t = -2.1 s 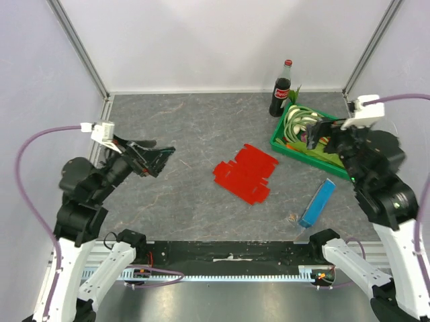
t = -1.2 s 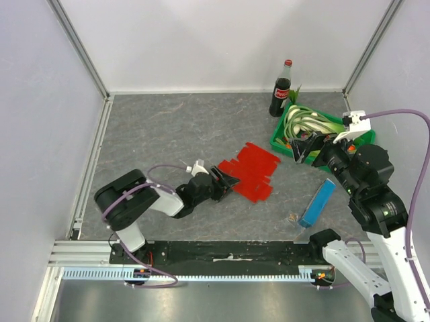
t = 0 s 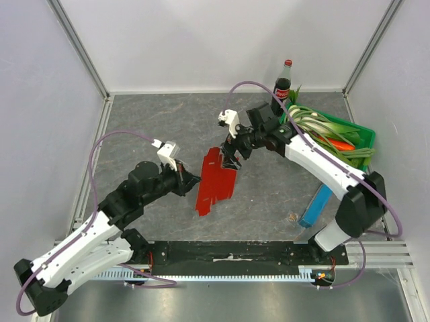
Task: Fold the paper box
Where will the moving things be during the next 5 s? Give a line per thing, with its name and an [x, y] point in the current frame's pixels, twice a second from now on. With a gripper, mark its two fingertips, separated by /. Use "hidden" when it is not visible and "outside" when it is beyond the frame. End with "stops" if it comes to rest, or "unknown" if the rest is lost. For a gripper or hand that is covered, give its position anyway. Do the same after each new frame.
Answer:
red paper box: [217, 180] [227, 203] [230, 208] [230, 208] [230, 208] [237, 202] [237, 193] [228, 188] [225, 166] [224, 157] [225, 159]
robot's left gripper: [201, 178]/[201, 178] [200, 186]/[200, 186] [189, 188]/[206, 188] [196, 209]/[203, 205] [202, 209]/[207, 204] [209, 203]/[209, 203] [215, 187]/[215, 187] [215, 176]/[215, 176] [174, 154]/[188, 157] [188, 157]/[198, 159] [197, 150]/[197, 150]
robot's right gripper: [222, 165]/[230, 148] [213, 168]/[211, 158] [219, 163]/[225, 152] [232, 166]/[243, 158] [234, 157]/[246, 148] [230, 168]/[241, 158] [221, 166]/[224, 151] [225, 175]/[224, 172] [230, 147]/[230, 147] [238, 137]/[238, 137] [241, 143]/[242, 142]

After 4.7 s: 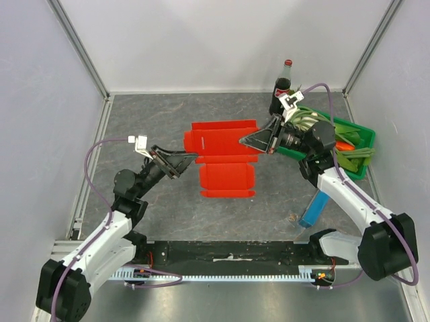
red paper box: [224, 157] [226, 161] [226, 171] [225, 174] [224, 176] [224, 176] [217, 173] [214, 172] [209, 172] [218, 166] [219, 168]
robot's left gripper: [193, 151]/[196, 153] [198, 147]/[198, 147] [201, 161]/[201, 161] [194, 133]/[198, 142] [207, 133]/[208, 136] [218, 140]/[218, 142] [222, 138]/[224, 147] [226, 141]/[230, 149] [217, 139]/[225, 145] [205, 130]/[210, 133] [215, 125]/[221, 129]
robot's right gripper: [240, 139]/[240, 139] [239, 135]/[246, 126] [229, 158]/[230, 150] [230, 161]/[230, 161] [229, 162]/[229, 162] [229, 161]/[229, 161] [224, 154]/[224, 154] [219, 149]/[219, 149] [215, 149]/[215, 149] [224, 148]/[224, 148] [225, 148]/[225, 148]

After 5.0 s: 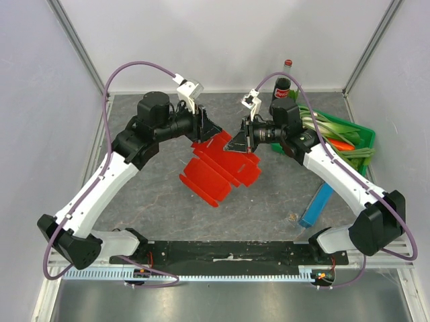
red paper box: [219, 168] [220, 168] [218, 169] [218, 168] [214, 168] [214, 166] [225, 149] [225, 152] [224, 152] [223, 153] [222, 158]
robot's left gripper: [215, 125]/[221, 129] [213, 124]/[223, 131] [214, 123]/[219, 128] [214, 124]/[219, 128] [219, 128]/[219, 128] [222, 136]/[225, 138] [190, 132]/[199, 137] [194, 136]/[201, 139] [203, 137]/[205, 138] [206, 140]/[206, 140] [206, 143]/[213, 151]
robot's right gripper: [225, 147]/[225, 147] [225, 148]/[225, 148] [224, 149]/[224, 149] [222, 149]/[222, 149] [220, 148]/[220, 148] [215, 142]/[215, 142] [235, 132]/[235, 132] [235, 136]/[235, 136] [235, 135]/[235, 135] [232, 135]/[232, 135] [230, 137]/[230, 137]

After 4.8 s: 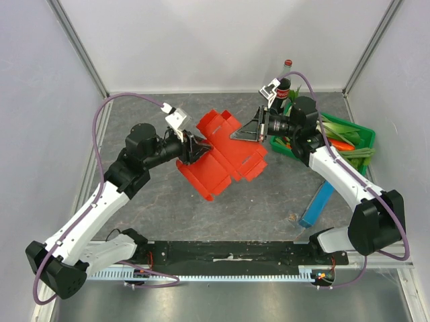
red paper box: [222, 154] [224, 165] [226, 176] [226, 182] [225, 185] [225, 184] [226, 181] [224, 179] [221, 177] [219, 178] [217, 183]
robot's left gripper: [206, 141]/[211, 147] [186, 132]/[196, 138] [199, 148]/[206, 151] [208, 156]/[208, 156] [204, 166]/[204, 166] [203, 162]/[204, 163] [185, 169]/[193, 168] [199, 173]/[206, 172] [203, 168]/[203, 168] [202, 172]/[202, 172] [204, 174]/[204, 174]
robot's right gripper: [230, 136]/[230, 136] [231, 143]/[231, 143] [228, 159]/[228, 159] [225, 164]/[225, 164] [223, 168]/[224, 166] [221, 163]/[221, 163] [230, 163]/[230, 163] [226, 158]/[226, 158] [225, 158]/[225, 158] [224, 161]/[224, 161] [221, 164]/[221, 164]

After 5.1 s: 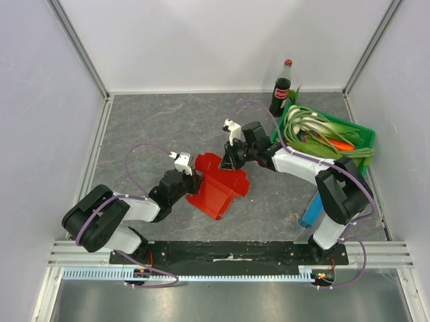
robot's left gripper: [203, 177]/[203, 177] [200, 170]/[205, 171] [198, 164]/[206, 166] [205, 166]/[205, 166] [201, 164]/[201, 164] [202, 166]/[202, 166] [198, 166]/[198, 166] stops
robot's right gripper: [220, 167]/[220, 167] [221, 170]/[221, 170] [220, 170]/[220, 170] [220, 171]/[220, 171] [217, 169]/[225, 158] [220, 154]/[240, 154] [218, 156]/[225, 166] [217, 156]/[219, 162] [216, 154]/[217, 158] [216, 156]/[216, 158] [215, 158]/[215, 158]

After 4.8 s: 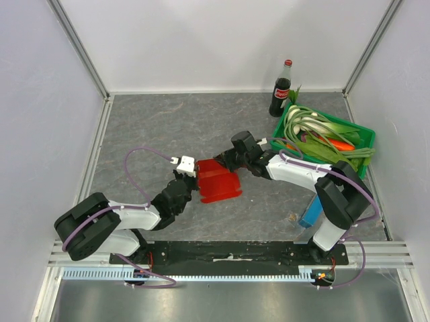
robot's left gripper: [197, 166]/[197, 166] [190, 168]/[201, 169] [169, 175]/[176, 173] [189, 173]/[192, 173] [197, 174]/[200, 173] [201, 180]/[204, 180] [202, 181]/[206, 182] [200, 181]/[205, 182] stops
robot's right gripper: [215, 158]/[215, 158] [216, 161]/[216, 161] [216, 162]/[216, 162] [215, 161]/[215, 161] [216, 161]/[216, 161] [217, 162]/[217, 162] [219, 166]/[219, 166] [219, 167]/[219, 167] stops

